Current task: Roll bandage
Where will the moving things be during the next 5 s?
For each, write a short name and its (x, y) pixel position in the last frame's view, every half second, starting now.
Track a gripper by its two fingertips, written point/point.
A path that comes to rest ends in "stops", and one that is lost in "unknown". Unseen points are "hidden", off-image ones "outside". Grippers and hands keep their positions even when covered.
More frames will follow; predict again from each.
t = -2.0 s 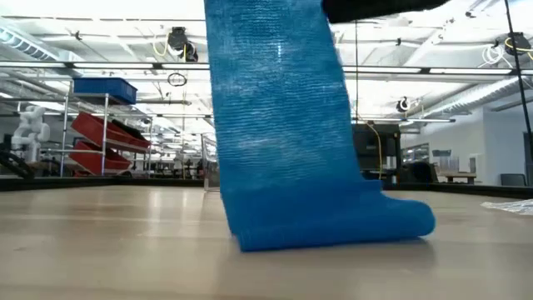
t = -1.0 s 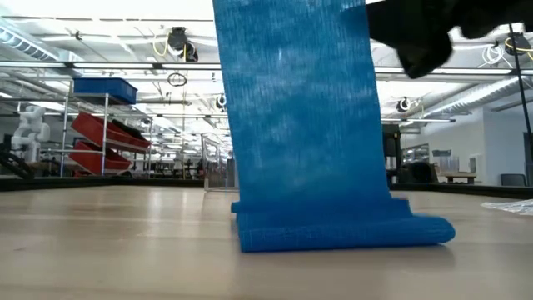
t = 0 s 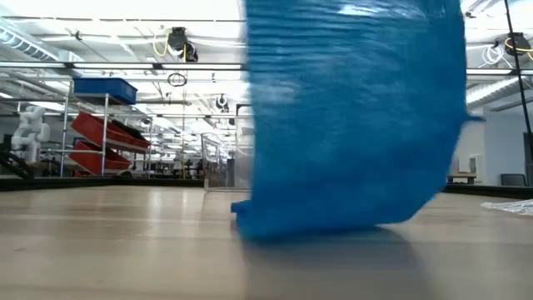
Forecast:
blue bandage: (350, 110) (326, 135) (330, 135) (336, 129) (332, 120) (310, 114) (323, 107) (385, 87) (353, 79) (325, 55) (298, 31)
robot's left gripper: outside outside outside outside outside outside outside (172, 13)/(170, 13) (216, 35)/(216, 35) outside outside

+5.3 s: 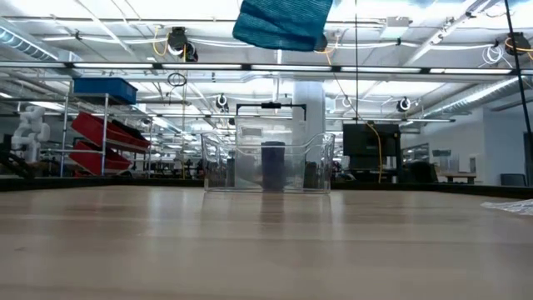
blue bandage: (281, 17) (294, 17) hidden hidden (234, 13) (269, 25) (276, 26) (284, 20) hidden hidden hidden
robot's right gripper: outside outside outside (335, 79)/(340, 71) (375, 51)/(380, 50) outside/(346, 6) outside/(319, 18) (319, 17)/(319, 17) outside outside outside/(435, 34)

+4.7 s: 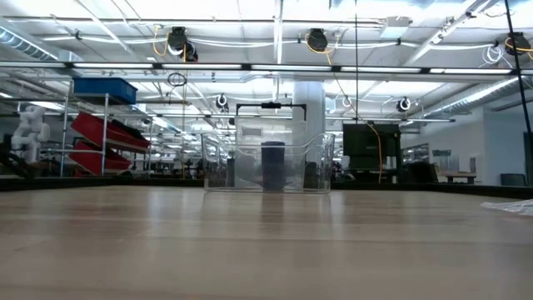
blue bandage: hidden (271, 142) (281, 138) (288, 136) (296, 119) (309, 79) (313, 42) (302, 24) (304, 25) (306, 17) (296, 2)
robot's left gripper: outside outside outside outside outside outside outside (227, 25)/(227, 24) (243, 44)/(243, 43) (250, 23)/(250, 23) (254, 4)/(254, 4)
robot's right gripper: outside (519, 116)/(456, 126) outside/(340, 23) (283, 64)/(284, 66) (295, 84)/(295, 84) (311, 18)/(311, 18) outside outside outside outside outside

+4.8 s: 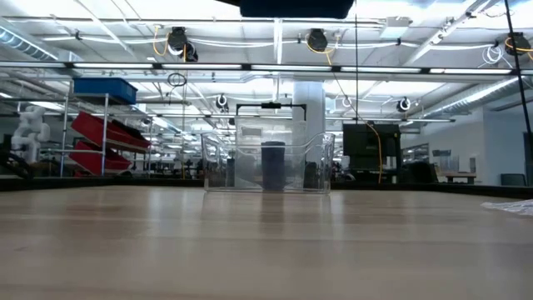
blue bandage: (296, 2) hidden hidden hidden (303, 58) (265, 74) (252, 67) (239, 60) (240, 70) (242, 79) (258, 60)
robot's left gripper: (255, 6)/(255, 5) outside outside outside outside (219, 13)/(219, 13) (191, 11)/(191, 11) outside outside outside outside
robot's right gripper: outside outside outside outside outside (325, 56)/(336, 60) (317, 103)/(324, 117) (306, 62)/(306, 86) (246, 95)/(257, 117) (244, 113)/(244, 113) (271, 129)/(271, 129)

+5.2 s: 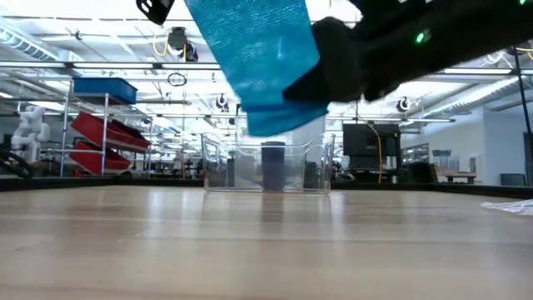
blue bandage: (265, 52) (242, 30) (233, 28) (233, 40) (249, 38) (254, 41) (262, 45) (272, 46) (277, 50) (286, 42) (292, 71)
robot's left gripper: outside (187, 12)/(186, 11) (177, 42)/(176, 42) (190, 67)/(190, 66) (216, 71)/(216, 70) (218, 66)/(218, 66) (211, 86)/(211, 86) (243, 75)/(242, 75) (247, 76)/(247, 76) (256, 66)/(256, 66) (257, 63)/(257, 63)
robot's right gripper: (287, 97)/(287, 97) (289, 52)/(289, 52) (279, 18)/(279, 18) outside outside outside outside outside (265, 40)/(263, 33) (282, 26)/(281, 8) (289, 11)/outside

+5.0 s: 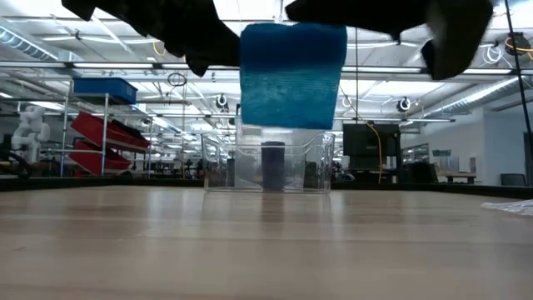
blue bandage: (292, 71) (290, 60) (289, 53) (289, 50) (292, 53) (292, 51) (296, 34) (291, 17) (281, 18) (278, 60) (286, 73)
robot's left gripper: (257, 63)/(257, 63) (256, 47)/(256, 47) (258, 43)/(258, 42) (258, 41)/(258, 41) (258, 39)/(258, 38) (258, 31)/(257, 30) (253, 14)/(252, 14) (238, 18)/(237, 17) (240, 42)/(240, 41) (244, 48)/(243, 48) (250, 50)/(250, 49)
robot's right gripper: (289, 11)/outside outside (333, 66)/(339, 88) (310, 69)/(310, 71) (316, 77)/(316, 77) (311, 121)/(311, 121) (327, 101)/(327, 101) (326, 30)/(326, 30) outside outside outside

